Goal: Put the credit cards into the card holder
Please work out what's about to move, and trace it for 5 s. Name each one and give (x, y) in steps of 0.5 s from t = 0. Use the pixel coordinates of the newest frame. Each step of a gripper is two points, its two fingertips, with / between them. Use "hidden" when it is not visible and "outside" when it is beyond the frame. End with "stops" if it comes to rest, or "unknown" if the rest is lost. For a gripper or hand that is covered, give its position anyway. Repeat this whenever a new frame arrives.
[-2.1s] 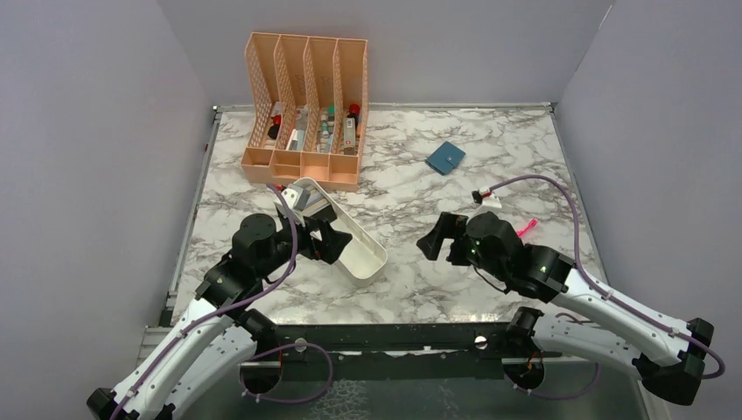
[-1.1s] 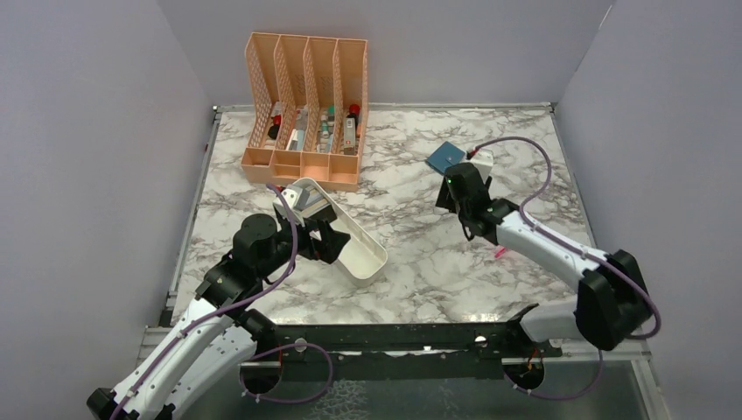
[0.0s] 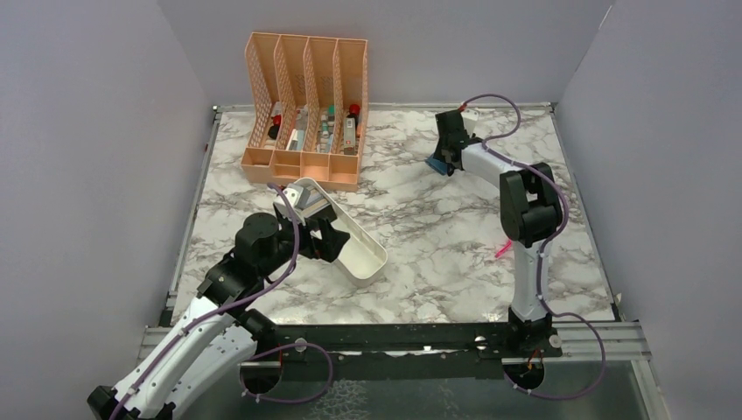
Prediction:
blue card holder: (445, 158) (446, 159) (448, 171) (439, 200) (427, 224) (416, 221) (410, 206) (412, 199) (422, 219) (444, 249) (442, 251)
robot's left gripper: (320, 223)/(349, 234) (320, 223)/(348, 234) (321, 223)/(349, 234) (326, 227)/(353, 237) (349, 220)/(371, 227) (377, 216)/(394, 222) (383, 218)/(396, 221) (392, 213)/(405, 212) (404, 208)/(404, 208) (410, 213)/(411, 213) (401, 226)/(412, 227)
robot's right gripper: (444, 155)/(457, 159) (450, 159)/(457, 161) (457, 174)/(458, 175) (452, 188)/(453, 188) (434, 205)/(435, 205) (425, 192)/(425, 192) (424, 171)/(424, 171) (425, 165)/(425, 165) (434, 193)/(435, 193) (457, 228)/(458, 228) (449, 229)/(449, 229)

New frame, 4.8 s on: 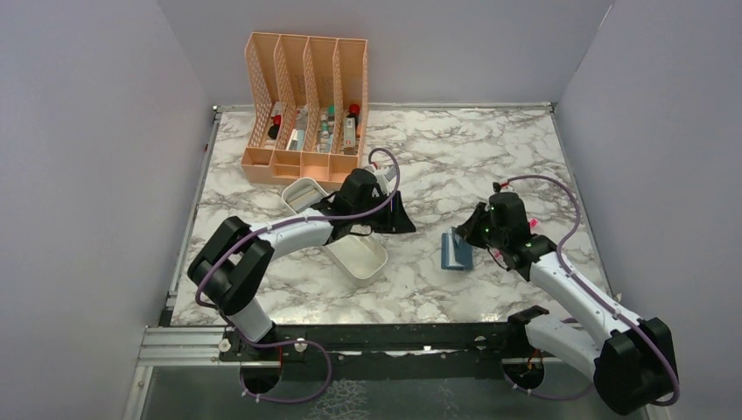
blue card holder: (457, 251) (433, 249) (433, 243) (436, 244) (433, 251) (435, 250) (439, 246) stops
robot's left gripper: (407, 228)/(415, 228) (396, 216)/(408, 217) (391, 220)/(404, 223) (403, 228)/(420, 232) (413, 232)/(429, 234) (411, 239)/(428, 243) (408, 245)/(426, 248) (410, 243)/(429, 247) (418, 243)/(430, 246) (429, 243)/(429, 243) (429, 244)/(429, 244)
robot's right gripper: (459, 230)/(460, 230) (428, 223)/(429, 223) (452, 234)/(453, 235) (456, 230)/(457, 231) (450, 227)/(452, 227) (464, 228)/(464, 229) (469, 230)/(470, 230) (472, 235)/(473, 235) (474, 238)/(475, 239) (469, 240)/(474, 242) (450, 215)/(464, 220)

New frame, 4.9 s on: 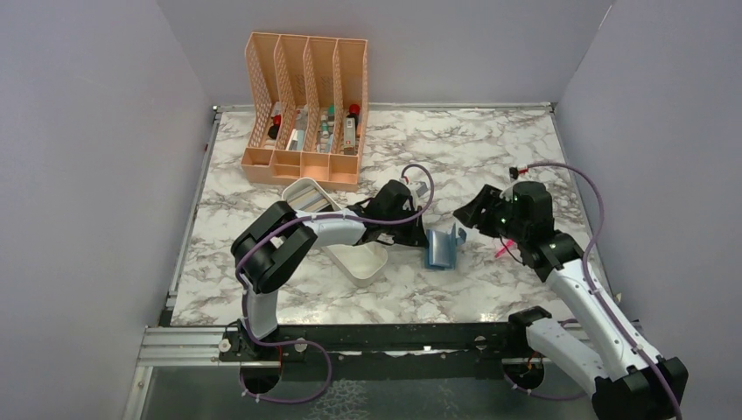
robot's right gripper: (455, 213)/(470, 218) (435, 227)/(445, 231) (434, 241)/(445, 245) (433, 249)/(444, 252) (430, 249)/(444, 253) (430, 250)/(444, 254) (436, 250)/(449, 253) (454, 239)/(471, 244) (466, 221)/(481, 226) (435, 241)/(453, 246) (429, 247)/(448, 252)

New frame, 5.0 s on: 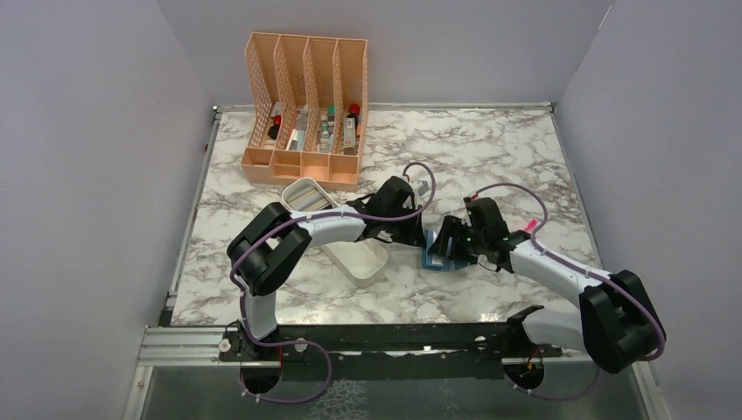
robot's left gripper: (426, 244)/(426, 244) (425, 246)/(425, 246) (422, 247)/(422, 247) (420, 247)/(420, 247) (415, 243)/(415, 243) (410, 237)/(418, 238) (425, 225)/(430, 227) (439, 245)/(439, 245) (443, 248)/(443, 248) (446, 249)/(447, 249) (436, 248)/(436, 248)
robot's right gripper: (430, 251)/(448, 256) (435, 252)/(451, 256) (454, 246)/(472, 252) (463, 245)/(480, 250) (469, 249)/(470, 249) (466, 250)/(467, 250) (466, 249)/(466, 249) (466, 246)/(467, 246) (455, 236)/(458, 236) (442, 237)/(444, 237) (452, 255)/(452, 255)

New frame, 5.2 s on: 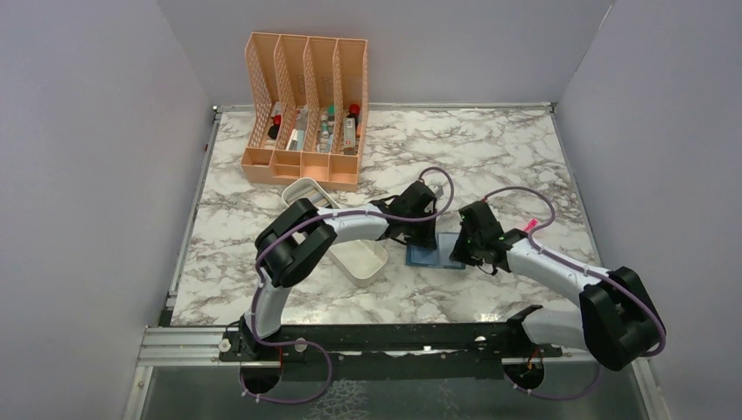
robot's left gripper: (434, 246)/(434, 246) (430, 243)/(431, 243) (429, 243)/(430, 243) (420, 240)/(421, 240) (420, 233)/(421, 233) (421, 232)/(422, 232) (418, 224)/(423, 225) (361, 185)/(368, 188) (322, 202)/(340, 213) (314, 202)/(333, 216) (309, 203)/(322, 213)
robot's right gripper: (453, 256)/(453, 256) (451, 242)/(451, 242) (452, 242)/(452, 242) (451, 251)/(451, 251) (443, 237)/(443, 237) (451, 234)/(451, 234) stops

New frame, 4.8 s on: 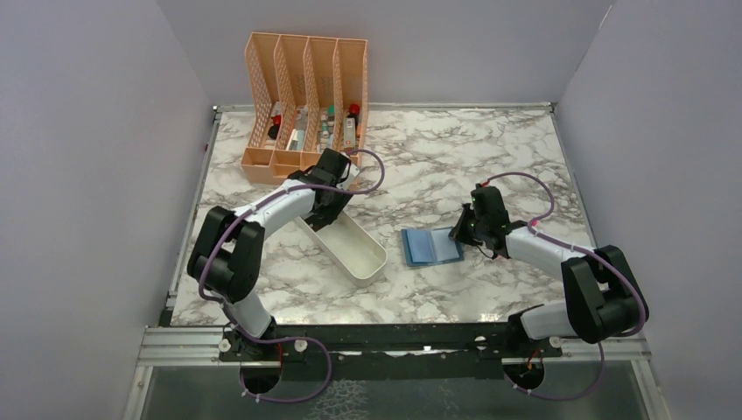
black credit card: (323, 213) (320, 212) (330, 205) (339, 197) (353, 191) (398, 214) (420, 239) (427, 243) stops
robot's left gripper: (309, 202)/(326, 215) (312, 204)/(318, 209) (315, 203)/(316, 204) (323, 198)/(323, 198) (354, 184)/(354, 184) (405, 210)/(405, 210) (418, 231)/(418, 231) (426, 238)/(426, 238) stops

